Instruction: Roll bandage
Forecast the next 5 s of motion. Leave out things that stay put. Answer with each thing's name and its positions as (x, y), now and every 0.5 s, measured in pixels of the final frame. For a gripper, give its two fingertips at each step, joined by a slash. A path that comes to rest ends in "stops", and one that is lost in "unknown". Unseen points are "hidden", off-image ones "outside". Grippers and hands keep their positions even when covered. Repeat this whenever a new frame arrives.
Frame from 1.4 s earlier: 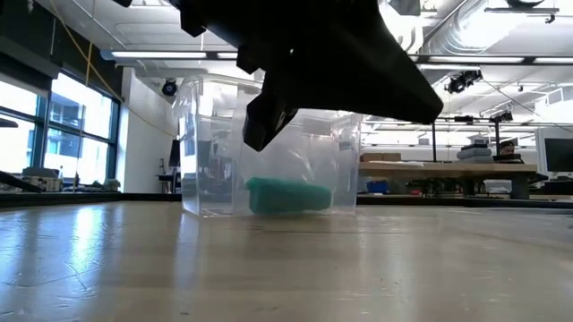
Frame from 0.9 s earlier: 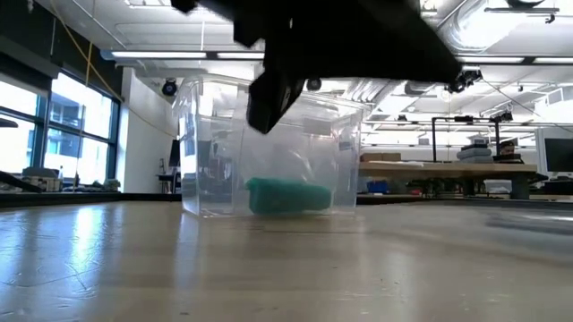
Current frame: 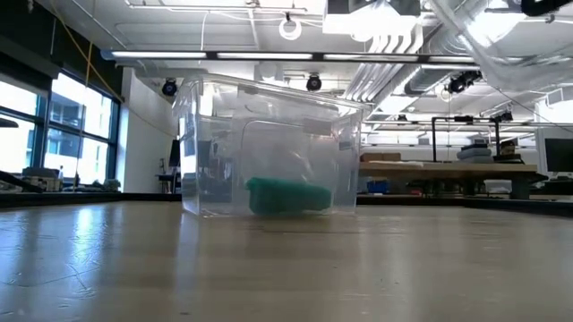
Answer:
clear lid with dark handle: (515, 36) hidden hidden hidden hidden hidden (369, 7) (337, 21) (304, 35) (278, 50) (275, 65)
robot's left gripper: outside outside outside outside outside outside outside outside outside (273, 39)/(274, 38) (263, 65)/(265, 65)

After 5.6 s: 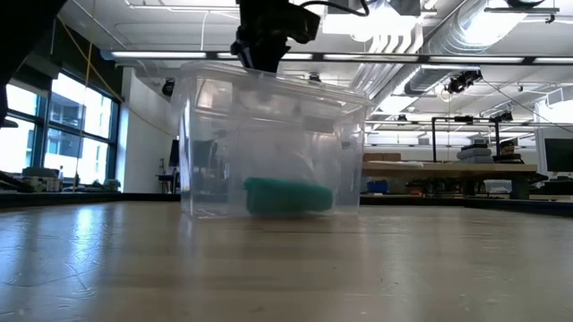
clear plastic bin: (271, 146) (267, 145) (264, 143) (259, 142) (254, 139) (249, 137) (238, 136) (227, 136) (218, 135) (263, 144) (278, 148)
green bandage roll: (287, 197) (283, 197) (278, 197) (273, 197) (271, 197) (268, 198) (257, 197) (247, 197) (239, 197) (277, 197) (289, 197)
clear lid with dark handle: (272, 84) (268, 81) (263, 78) (259, 75) (255, 71) (251, 67) (239, 67) (227, 66) (218, 66) (263, 82) (278, 89)
robot's left gripper: (262, 88)/(263, 88) (257, 77)/(258, 77) (260, 78)/(261, 78) (252, 82)/(252, 83) (248, 78)/(249, 78) (244, 71)/(247, 70) (234, 33)/(241, 25) (131, 75)/(131, 75) (158, 39)/(160, 37) (205, 88)/(207, 88) (272, 75)/(274, 74)

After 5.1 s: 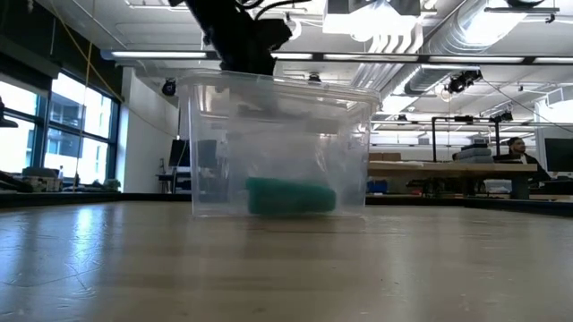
clear plastic bin: (279, 148) (279, 148) (281, 152) (282, 156) (287, 159) (293, 162) (297, 165) stops
green bandage roll: (290, 197) (290, 197) (288, 196) (286, 195) (291, 195) (297, 195) (302, 195) stops
clear lid with dark handle: (279, 89) (279, 89) (281, 97) (283, 105) (287, 112) (293, 119) (297, 125) stops
robot's left gripper: (273, 101)/(274, 100) (290, 20)/(290, 20) outside (224, 110)/(224, 110) (267, 126)/(267, 126) (245, 68)/(245, 68) (182, 16)/(182, 16) (147, 70)/(147, 70) (150, 62)/(150, 62) (152, 74)/(152, 74) (152, 77)/(152, 77)
robot's right gripper: outside outside outside (339, 7)/(337, 26) (343, 109)/(349, 115) (406, 48)/(403, 60) (472, 32)/(456, 50) (469, 38)/(455, 55) (484, 35)/(466, 54) (464, 56)/(452, 69) (455, 81)/(446, 92)

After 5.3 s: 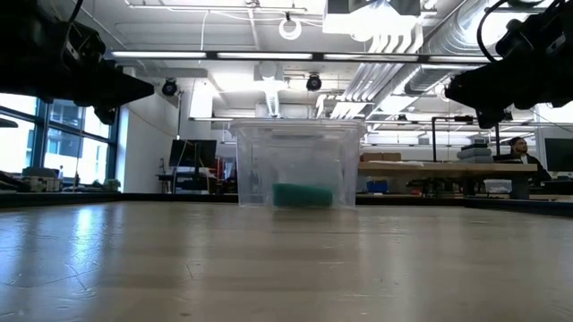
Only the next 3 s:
robot's right gripper: (455, 81)/(446, 91) (469, 59)/(456, 72) (482, 53)/(466, 67) (472, 59)/(459, 67) stops

